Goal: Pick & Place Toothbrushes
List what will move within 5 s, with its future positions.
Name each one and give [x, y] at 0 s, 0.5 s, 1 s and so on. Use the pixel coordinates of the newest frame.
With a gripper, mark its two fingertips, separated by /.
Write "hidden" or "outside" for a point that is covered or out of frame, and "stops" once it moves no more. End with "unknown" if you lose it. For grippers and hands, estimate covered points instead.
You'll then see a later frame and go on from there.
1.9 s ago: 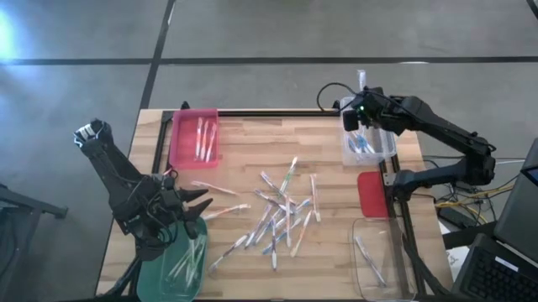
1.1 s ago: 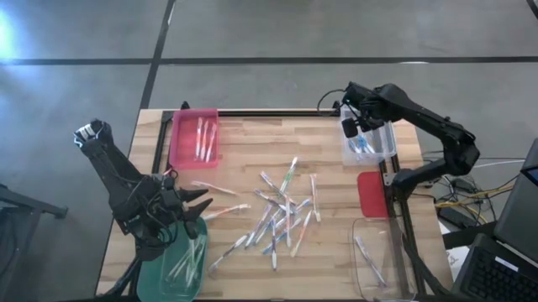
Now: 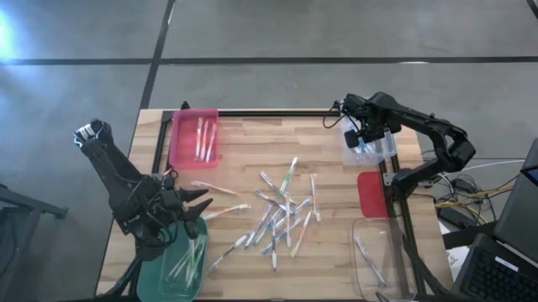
robot's right gripper: [371, 141]/[371, 141] [369, 141]/[372, 140] [366, 140]/[374, 137] [365, 127]/[375, 125] [364, 124]/[371, 123] [348, 139]/[351, 138] [322, 146]/[321, 145] [314, 148]/[314, 147] [321, 163]/[319, 162] [321, 175]/[315, 174] [316, 188]/[311, 187]

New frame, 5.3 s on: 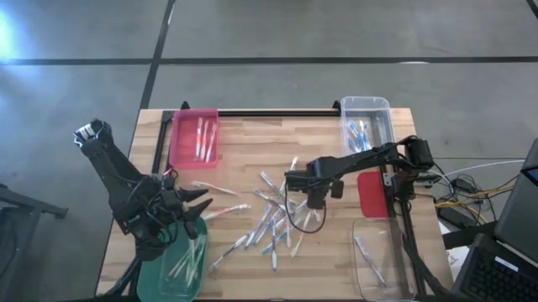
pink wrapped toothbrush: [315, 197] [315, 197] [314, 198] [311, 199] [309, 201] [293, 205] [271, 208] [261, 198] [261, 194] [262, 190] [262, 190]
robot's left gripper: [208, 190]/[213, 199] [208, 190]/[213, 199] [208, 190]/[213, 199] [208, 190]/[213, 199] [208, 190]/[213, 199] [208, 190]/[213, 199] [208, 190]/[213, 199] [208, 190]/[213, 199] [208, 191]/[213, 199] [208, 189]/[212, 197] [219, 170]/[226, 177]
robot's right gripper: [314, 192]/[310, 191] [315, 192]/[311, 191] [315, 195]/[311, 195] [316, 196]/[312, 195] [326, 195]/[325, 195] [302, 205]/[302, 204] [269, 212]/[269, 212] [254, 197]/[254, 197] [255, 201]/[255, 201] [256, 191]/[256, 191] [256, 192]/[256, 192]

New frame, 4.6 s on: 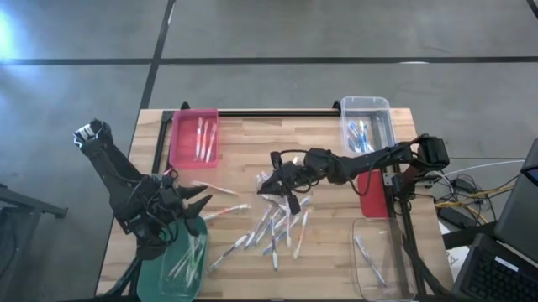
pink wrapped toothbrush: [262, 190] [262, 190] [261, 190] [261, 190] [261, 190] [259, 190] [246, 169] [225, 132] [204, 96] [207, 106] [208, 118]
robot's left gripper: [208, 187]/[212, 195] [224, 172]/[230, 179] [248, 190]/[252, 199] [260, 190]/[262, 200] [261, 190]/[263, 197] [262, 192]/[263, 194] [261, 192]/[261, 194] [232, 149]/[233, 151] [205, 114]/[207, 115] [201, 119]/[203, 119] [201, 129]/[203, 129]
robot's right gripper: [256, 191]/[256, 190] [256, 192]/[256, 192] [256, 193]/[256, 192] [256, 193]/[256, 192] [256, 192]/[256, 192] [256, 193]/[256, 192] [263, 200]/[259, 190] [279, 172]/[282, 160] [288, 161]/[292, 151] stops

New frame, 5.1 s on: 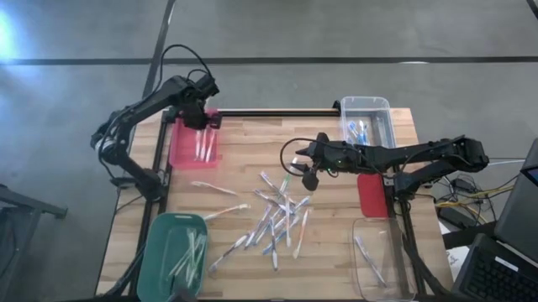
pink wrapped toothbrush: [207, 120] [200, 133] [201, 135] stops
robot's left gripper: [199, 130]/[201, 130] [194, 140]/[196, 140] [195, 143]/[197, 143] [196, 142]/[200, 142] [196, 143]/[203, 143] [200, 141]/[206, 142] [204, 133]/[210, 135] [251, 127]/[255, 131] [277, 152]/[281, 157] [286, 161]/[293, 169] [285, 169]/[292, 176]
robot's right gripper: [291, 164]/[295, 153] [291, 164]/[295, 154] [291, 165]/[295, 153] [291, 165]/[296, 152] [290, 166]/[296, 152] [291, 165]/[296, 153] [292, 164]/[295, 154] [294, 162]/[298, 154] [311, 163]/[313, 157] [315, 160]/[316, 157] [315, 160]/[316, 157]

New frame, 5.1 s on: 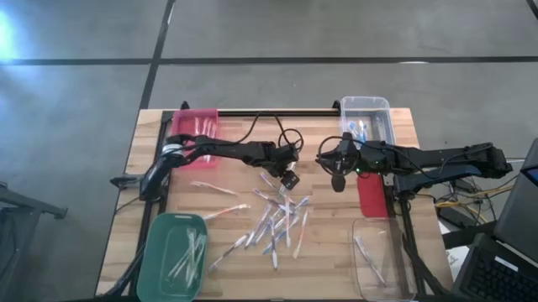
green wrapped toothbrush: [288, 177] [288, 177] [290, 174] [296, 170] [308, 164] [287, 136] [256, 158] [222, 193] [205, 217] [212, 225] [215, 233]
dark purple wrapped toothbrush: [277, 188] [277, 188] [275, 185] [270, 179] [265, 181] stops
robot's left gripper: [283, 171]/[291, 178] [282, 171]/[289, 178] [283, 171]/[285, 174] [292, 169]/[293, 170] [315, 162]/[315, 164] [292, 134]/[293, 136] [244, 139]/[244, 141] [211, 176]/[212, 178] [207, 226]/[207, 228] [219, 254]/[219, 255] [214, 237]/[214, 238]

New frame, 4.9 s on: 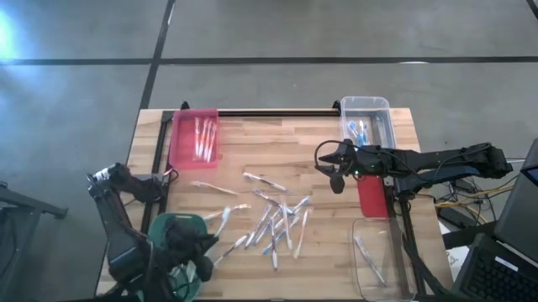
green wrapped toothbrush: [219, 232] [202, 237] [192, 242] [193, 247] [194, 251] [194, 254] [194, 257] stops
robot's left gripper: [216, 235]/[217, 235] [200, 241]/[201, 241] [189, 247]/[191, 247] [189, 252]/[190, 252] [193, 254]/[194, 254] [190, 255]/[197, 256] [191, 251]/[198, 253] [201, 234]/[206, 237] [210, 210]/[214, 216] [226, 193]/[230, 199] [246, 203]/[251, 210]

